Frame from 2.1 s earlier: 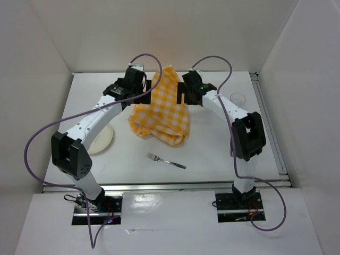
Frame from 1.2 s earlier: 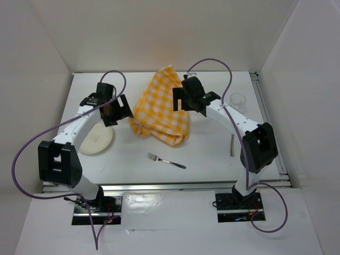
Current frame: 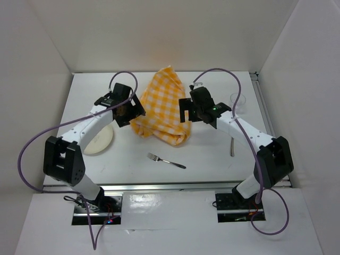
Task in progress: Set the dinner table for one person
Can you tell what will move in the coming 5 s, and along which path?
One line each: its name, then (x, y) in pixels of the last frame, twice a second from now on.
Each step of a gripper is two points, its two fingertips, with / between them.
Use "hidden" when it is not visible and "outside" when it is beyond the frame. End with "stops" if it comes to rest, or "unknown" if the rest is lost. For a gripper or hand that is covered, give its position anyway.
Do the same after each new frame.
yellow checkered cloth: (162, 108) (162, 108) (162, 107) (160, 104) (157, 100) (156, 100) (158, 97) (165, 88) (173, 91) (157, 111) (157, 112)
robot's left gripper: (130, 123)/(143, 115) (134, 129)/(147, 118) (142, 117)/(142, 117) (145, 101)/(145, 101) (146, 91)/(146, 91) (148, 86)/(148, 86) (151, 88)/(151, 88) (157, 56)/(157, 56) (122, 72)/(122, 72) (106, 122)/(106, 122) (106, 120)/(106, 120)
robot's right gripper: (181, 117)/(198, 115) (181, 118)/(197, 116) (183, 140)/(198, 141) (172, 140)/(185, 145) (163, 138)/(175, 143) (154, 133)/(168, 138) (153, 129)/(157, 130) (192, 72)/(192, 72) (180, 79)/(192, 73) (195, 122)/(205, 125) (199, 135)/(209, 147)

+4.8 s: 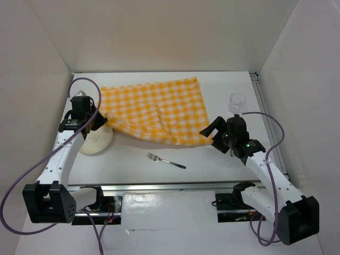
yellow checkered cloth: (157, 112) (157, 112) (158, 101) (160, 73) (162, 115) (165, 120) (167, 119) (168, 116) stops
robot's left gripper: (105, 120)/(105, 120) (106, 120)/(106, 120) (104, 107)/(104, 107) (101, 66)/(101, 66) (103, 130)/(115, 120) (112, 107)/(112, 107) (125, 125)/(125, 125) (128, 115)/(128, 115) (121, 102)/(127, 100) (74, 126)/(80, 119) (90, 126)/(96, 121)
robot's right gripper: (201, 132)/(212, 143) (197, 138)/(204, 151) (198, 115)/(198, 115) (214, 59)/(214, 59) (209, 125)/(212, 130) (217, 119)/(223, 124) (202, 126)/(202, 126) (201, 130)/(201, 130) (195, 125)/(196, 126) (183, 113)/(193, 116) (180, 115)/(191, 118)

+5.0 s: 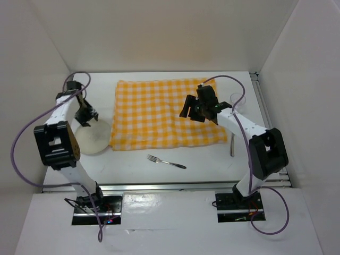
cream plate: (93, 137) (93, 137) (91, 133) (92, 114) (144, 111) (157, 111) (161, 113) stops
robot's left gripper: (90, 126)/(96, 120) (103, 123)/(111, 119) (104, 124)/(105, 124) (101, 98)/(102, 98) (166, 105)/(167, 105) (174, 113)/(175, 113) (177, 117)/(179, 117) (177, 103)/(185, 106) (123, 88)/(132, 86) (124, 100)/(133, 98) (126, 103)/(134, 101)
robot's right gripper: (180, 115)/(191, 118) (179, 117)/(190, 120) (179, 119)/(190, 122) (180, 118)/(191, 121) (211, 105)/(221, 112) (216, 114)/(227, 121) (217, 115)/(228, 123) (223, 112)/(237, 121) (238, 104)/(250, 115) (239, 105)/(248, 115) (237, 102)/(246, 112)

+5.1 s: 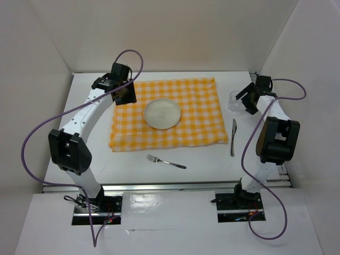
clear drinking glass: (236, 101) (234, 98) (218, 75) (206, 85) stops
metal table knife: (233, 137) (233, 137) (233, 137) (233, 137) (233, 137) (233, 137) (233, 137) (233, 137) (234, 137) (232, 131) (220, 110)
robot's right gripper: (238, 99)/(247, 109) (242, 102)/(244, 104) (228, 78)/(228, 78) (213, 86)/(213, 86) (206, 77)/(219, 84) (232, 90)/(244, 97) (229, 140)/(238, 147) (231, 140)/(237, 144) (231, 138)/(237, 142) (235, 135)/(236, 136) (224, 109)/(225, 110)

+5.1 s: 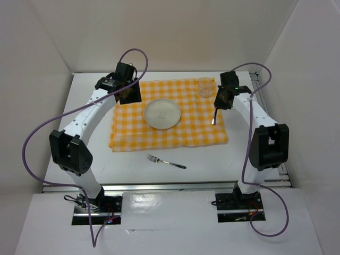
metal table knife: (217, 106) (202, 117) (202, 118) stops
metal fork: (167, 162) (167, 162) (167, 162) (167, 162) (167, 162) (166, 163) (160, 160) (146, 136) (137, 113) (130, 119) (132, 121)
robot's left gripper: (131, 102)/(139, 101) (133, 114)/(142, 112) (143, 131)/(151, 129) (141, 131)/(149, 128) (109, 97)/(118, 91) (105, 101)/(114, 95) (104, 103)/(113, 97) (94, 101)/(102, 94) (96, 103)/(104, 96) stops
robot's right gripper: (217, 107)/(218, 107) (201, 121)/(202, 121) (198, 121)/(208, 121) (187, 116)/(200, 115) (163, 163)/(170, 154) (163, 167)/(167, 160) (162, 165)/(162, 165) (128, 109)/(128, 109) (135, 112)/(135, 112) (131, 119)/(131, 119) (127, 118)/(134, 120)

